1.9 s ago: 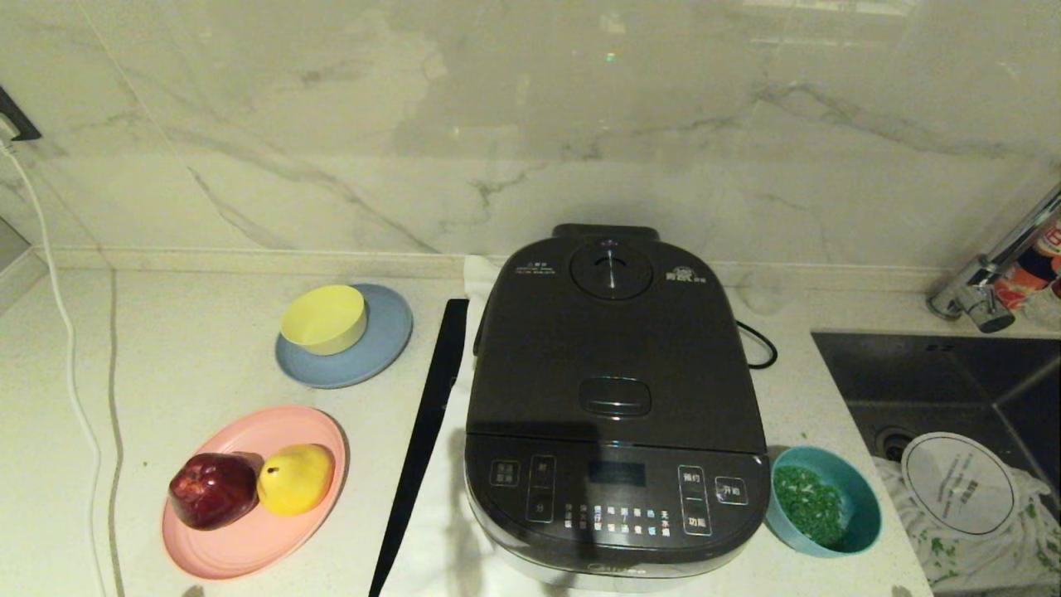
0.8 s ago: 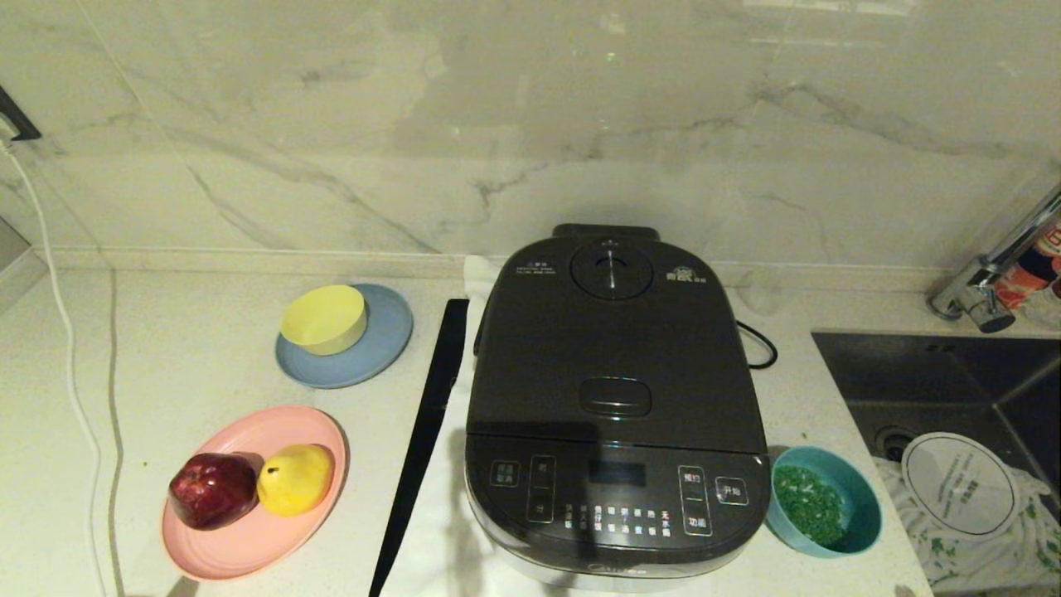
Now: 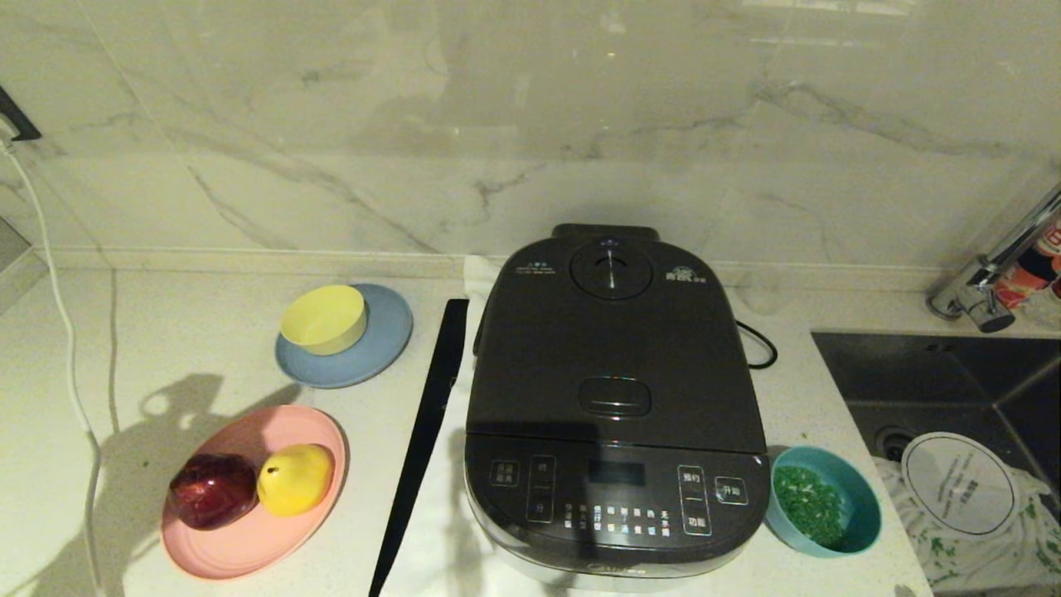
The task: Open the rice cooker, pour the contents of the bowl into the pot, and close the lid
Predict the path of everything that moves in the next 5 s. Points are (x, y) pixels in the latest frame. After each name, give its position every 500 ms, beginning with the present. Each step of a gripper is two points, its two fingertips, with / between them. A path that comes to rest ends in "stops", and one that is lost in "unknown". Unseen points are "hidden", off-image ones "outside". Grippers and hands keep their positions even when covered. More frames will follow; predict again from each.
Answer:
rice cooker lid: (613, 340) (613, 340) (613, 340) (613, 340) (613, 340) (613, 340) (613, 340) (613, 340) (614, 339) (620, 328) (627, 318)
robot's left gripper: outside (370, 238)/(370, 238) (523, 290)/(524, 290) (580, 319)/(581, 319) (598, 345)/(600, 345) (610, 349)/(611, 349) (604, 358)/(606, 358) (599, 385)/(601, 385) (591, 386)/(592, 386) (592, 378)/(593, 378) (586, 306)/(587, 306)

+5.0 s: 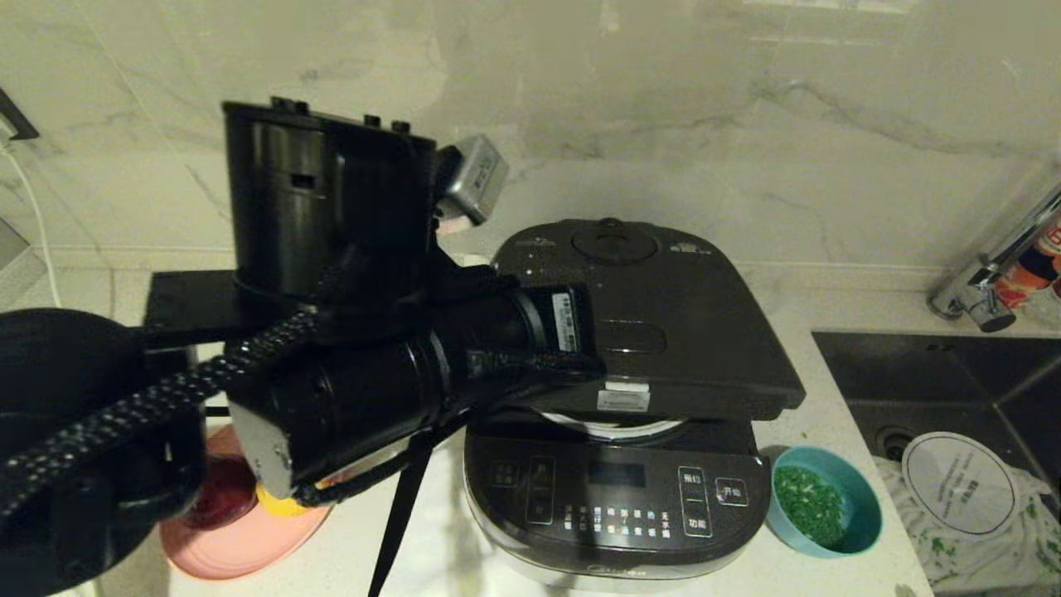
rice cooker lid: (627, 318) (634, 244) (642, 171) (643, 159) (643, 151) (643, 120) (640, 108) stops
robot's left gripper: (586, 306)/(587, 306) (511, 143)/(513, 142) (460, 229)/(461, 228) (548, 249)/(550, 249) (602, 182)/(604, 182) (589, 144)/(590, 143) (586, 140)/(587, 140) (542, 127)/(543, 127) (231, 219)/(233, 219) outside outside

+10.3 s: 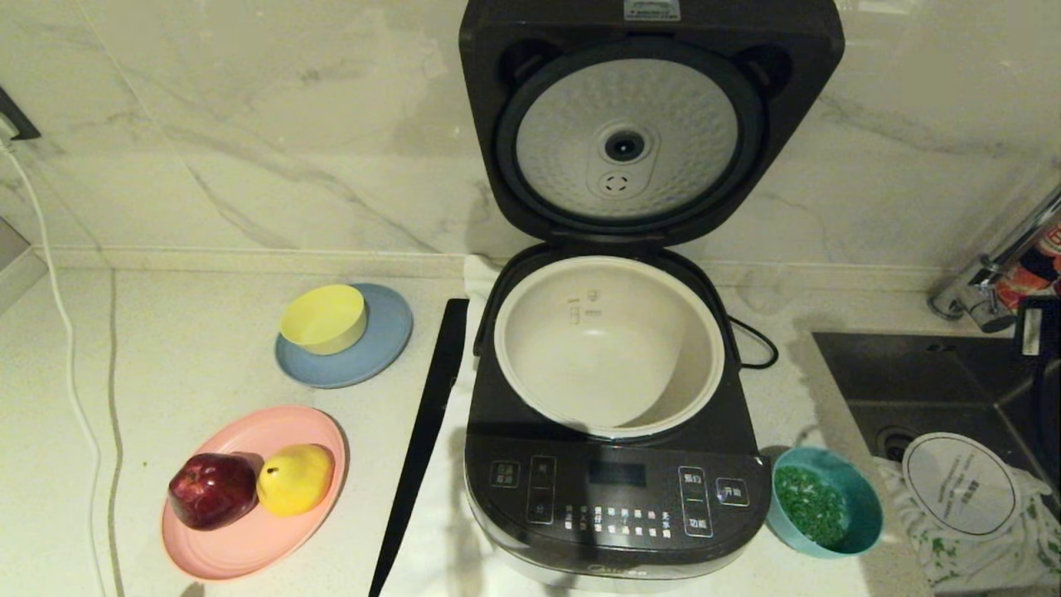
robot's right gripper: (1049, 301)/(1052, 301) (998, 276)/(1000, 276) (979, 269)/(981, 269) (973, 257)/(975, 257) (960, 255)/(961, 255) (960, 251)/(962, 251) (964, 245)/(966, 245) (972, 253)/(973, 253) (962, 260)/(964, 260) (953, 269)/(955, 269) (960, 270)/(961, 271)

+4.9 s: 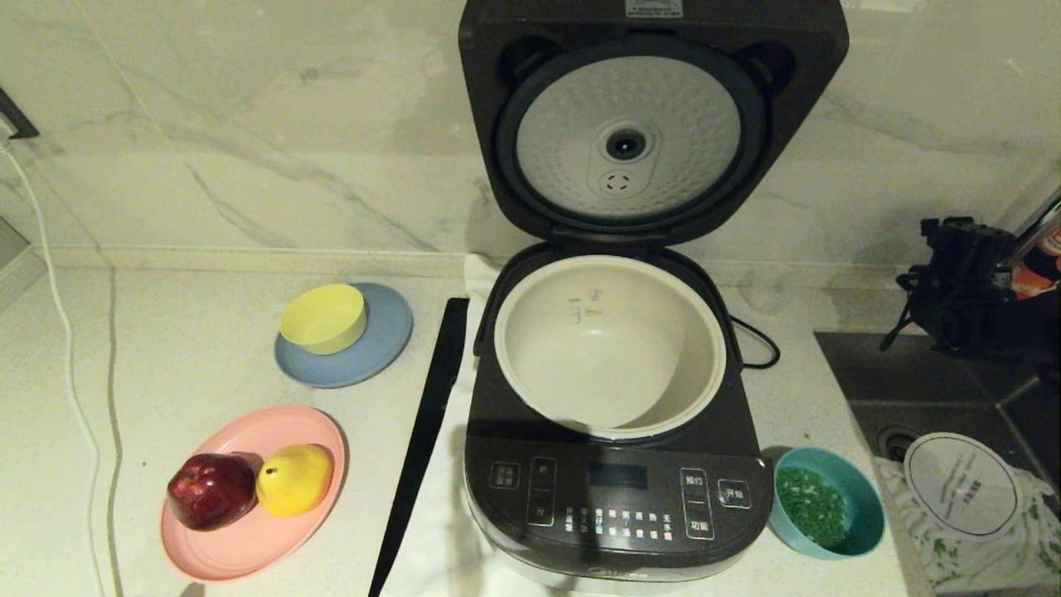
robot's right gripper: (959, 271)/(960, 271) (962, 261)/(963, 261) (935, 264)/(936, 265) (942, 245)/(943, 245) (964, 237)/(966, 237) (961, 244)/(963, 244) (963, 248)/(964, 248) (964, 257)/(965, 257) (965, 264)/(967, 264) (971, 279)/(972, 279) (974, 287)/(976, 287)

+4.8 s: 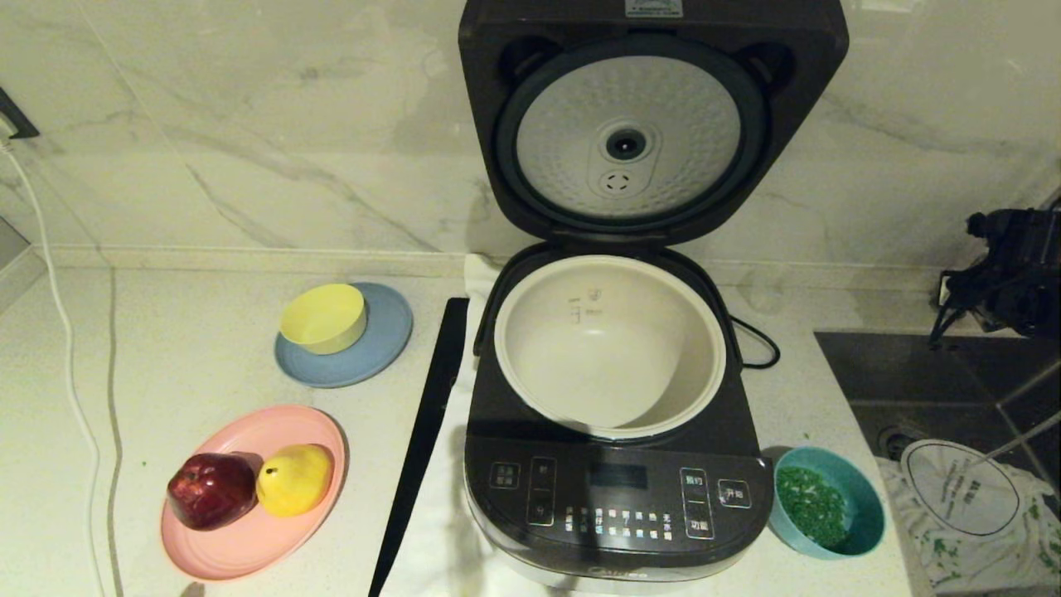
robot's right gripper: (972, 287)/(973, 287) (971, 273)/(972, 273) (887, 302)/(889, 302) (870, 355)/(871, 356) (865, 406)/(875, 409) (840, 420)/(896, 441) (829, 437)/(901, 464) (819, 436)/(896, 464) (829, 418)/(910, 448) (838, 447)/(924, 475) (825, 466)/(908, 494)

